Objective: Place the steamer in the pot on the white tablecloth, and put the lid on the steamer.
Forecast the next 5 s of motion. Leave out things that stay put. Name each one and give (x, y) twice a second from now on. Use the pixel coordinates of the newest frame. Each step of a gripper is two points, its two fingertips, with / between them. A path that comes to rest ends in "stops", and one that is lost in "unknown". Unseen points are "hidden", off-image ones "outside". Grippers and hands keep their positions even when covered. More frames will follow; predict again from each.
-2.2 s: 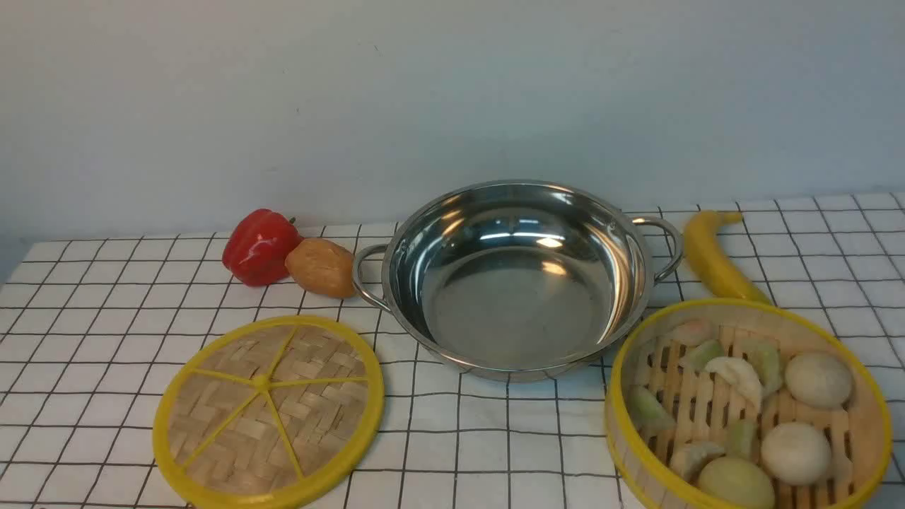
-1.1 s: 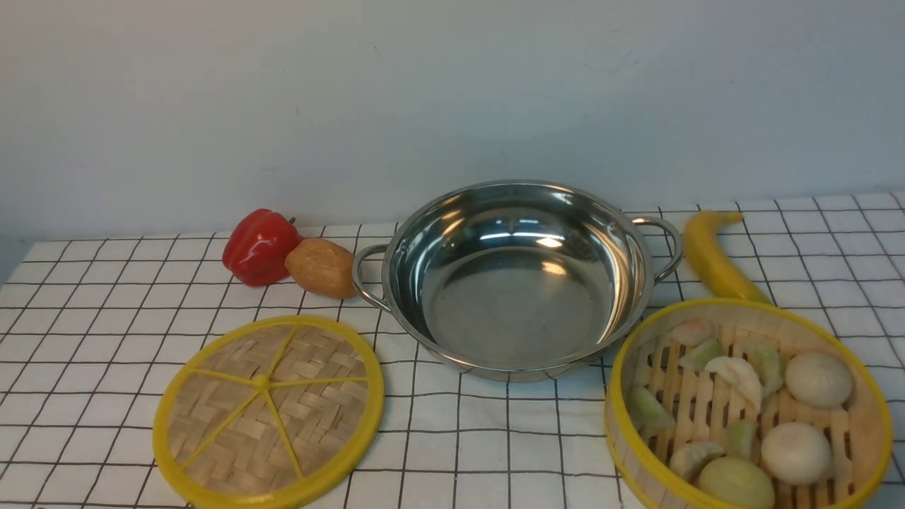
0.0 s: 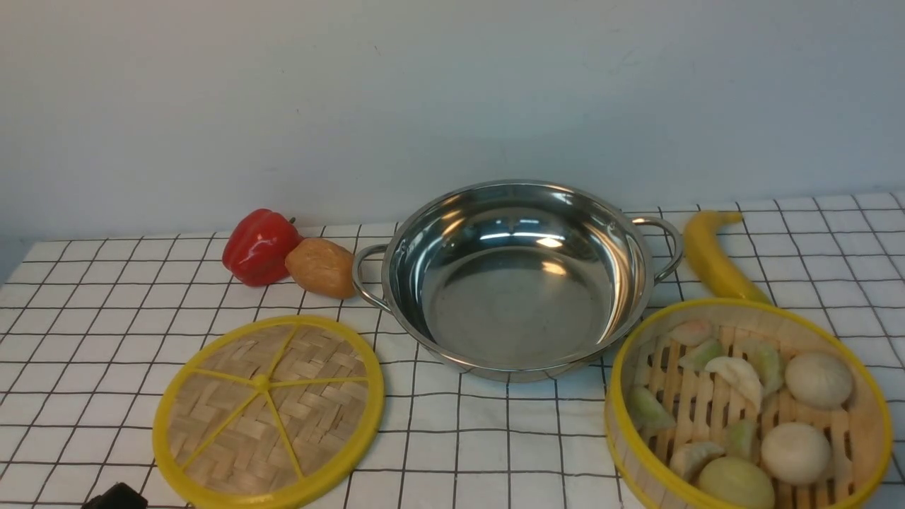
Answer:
bamboo steamer basket with dumplings: (748, 411) (748, 411) (748, 411) (748, 411) (748, 411) (748, 411) (748, 411) (765, 437) (782, 462) (789, 425) (735, 285)
left gripper: (133, 492)/(130, 508) outside (191, 363)/(174, 407) (166, 388)/(148, 425) (163, 410)/(144, 446) (174, 411)/(155, 450) stops
right gripper: outside outside (874, 355)/(902, 396) (885, 361)/(901, 403) (882, 371)/(899, 413) (859, 379)/(884, 423) (833, 386)/(861, 433) (843, 403)/(880, 448) (854, 420)/(899, 464) (884, 363)/(902, 412) (843, 206)/(865, 260)

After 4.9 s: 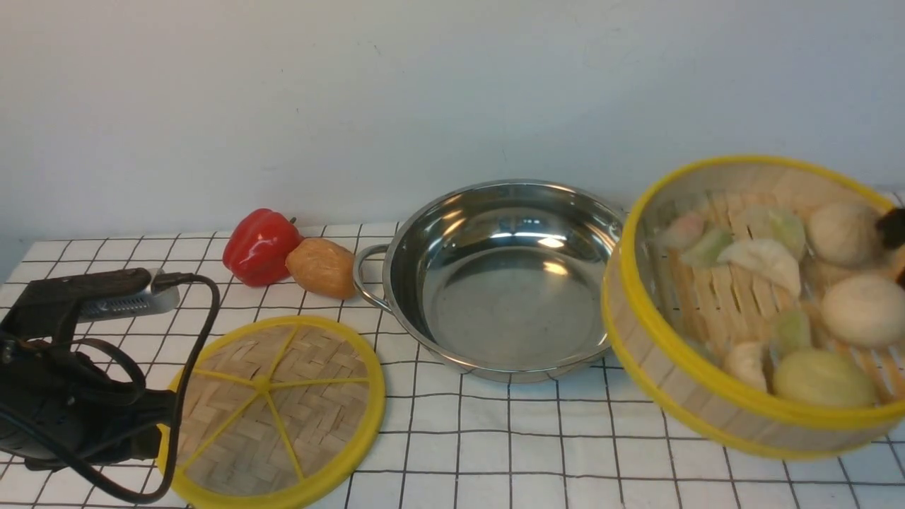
bamboo steamer basket with dumplings: (764, 307) (621, 197) (545, 215) (527, 263) (515, 269) (518, 260) (521, 262) (525, 271) (521, 273) stops
left gripper: (175, 404)/(158, 445) (177, 403)/(161, 444) (177, 402)/(163, 444) (177, 402)/(163, 444) (177, 402)/(163, 444) (177, 402)/(163, 444) (177, 402)/(163, 444) (177, 402)/(163, 444) (177, 402)/(163, 444) (178, 398)/(163, 439) (193, 377)/(174, 415)
right gripper: (878, 228)/(899, 280) (701, 120)/(730, 180) (607, 147)/(641, 198) (578, 200)/(616, 243) (562, 210)/(601, 249) (563, 198)/(604, 235) (564, 200)/(607, 237) (566, 212)/(609, 249) (563, 211)/(605, 248) (566, 185)/(598, 226) (604, 103)/(626, 148)

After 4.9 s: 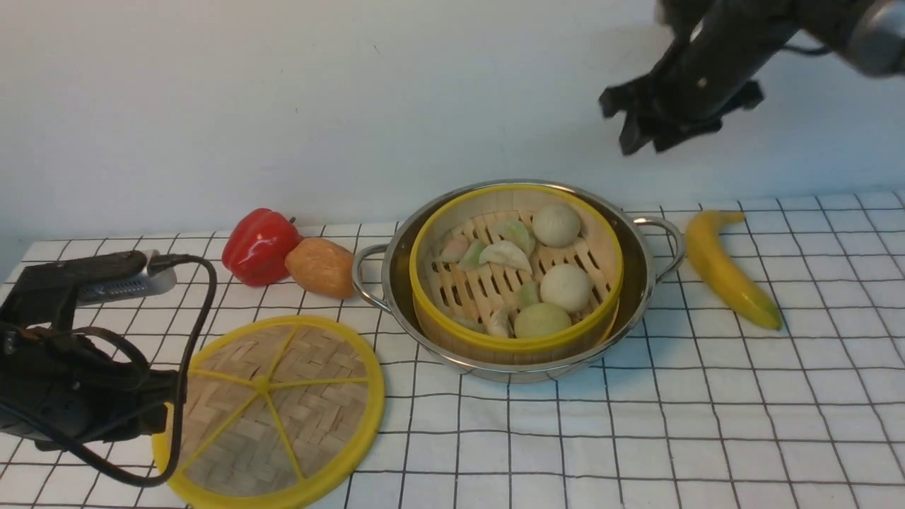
yellow-rimmed woven lid: (269, 411) (269, 411) (269, 411) (266, 411) (264, 411) (346, 330) (450, 228) (506, 255) (511, 259) (515, 261) (517, 263)
left gripper: (182, 383)/(164, 421) (234, 353)/(214, 389) (286, 322)/(264, 356) (278, 344)/(262, 370) (270, 366)/(259, 385) (352, 292)/(342, 306) (455, 194)/(445, 205) (512, 223)/(502, 233) (518, 227)/(508, 237) (522, 230)/(512, 239) (526, 230)/(514, 240)

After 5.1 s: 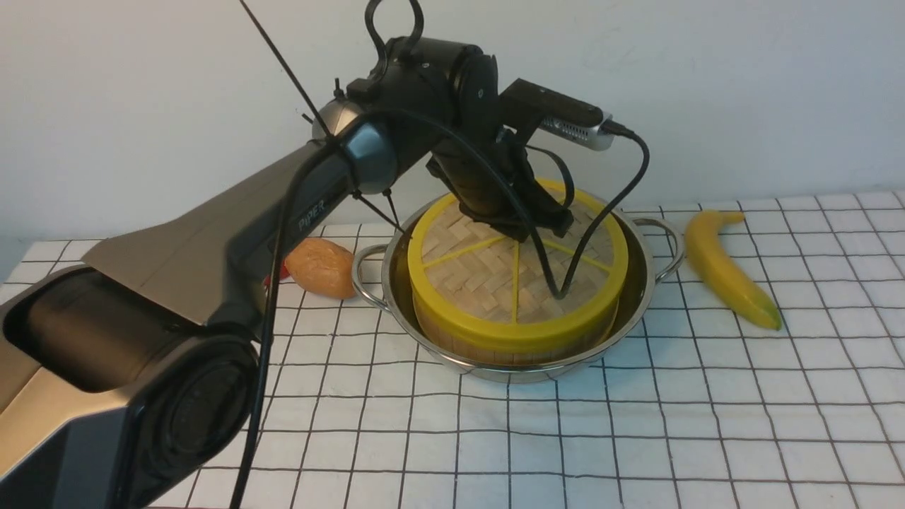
left gripper: (526, 230)/(515, 240) (550, 176)/(517, 189) outside outside (222, 265)/(231, 369) (195, 293)/(188, 453) (195, 293)/(185, 455) outside outside outside outside

